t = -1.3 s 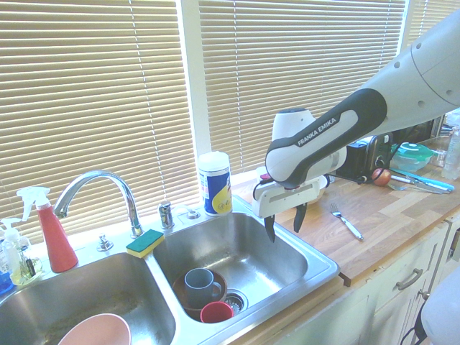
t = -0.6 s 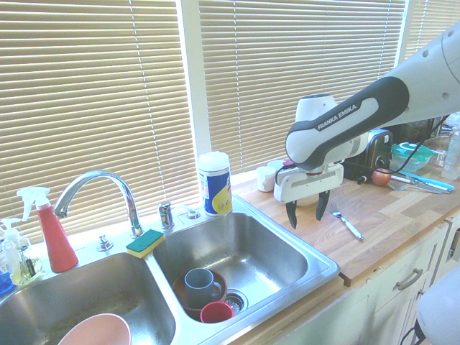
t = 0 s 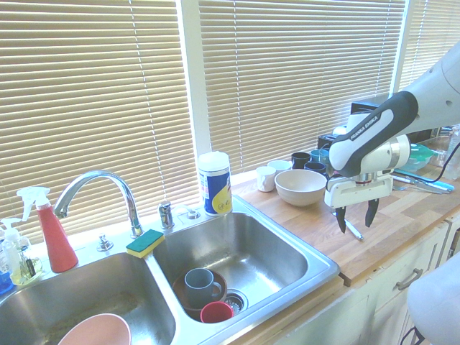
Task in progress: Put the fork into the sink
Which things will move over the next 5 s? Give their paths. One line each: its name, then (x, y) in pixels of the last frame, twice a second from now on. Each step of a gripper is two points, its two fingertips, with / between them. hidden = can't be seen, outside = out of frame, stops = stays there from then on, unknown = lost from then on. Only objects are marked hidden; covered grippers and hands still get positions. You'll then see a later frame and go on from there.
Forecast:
silver fork: (346, 221) (346, 221) (346, 221) (346, 222) (343, 221) (316, 201) (263, 215) (238, 249) (233, 270) (235, 278) (236, 285)
black two-finger robot gripper: (344, 233)/(367, 227) (344, 234)/(367, 229) (346, 235)/(364, 231) (349, 235)/(359, 232) (350, 234)/(357, 231) (323, 211)/(329, 208) (275, 227)/(279, 223) (252, 259)/(256, 255) (246, 280)/(250, 276) (246, 289)/(250, 284) (246, 296)/(251, 292)

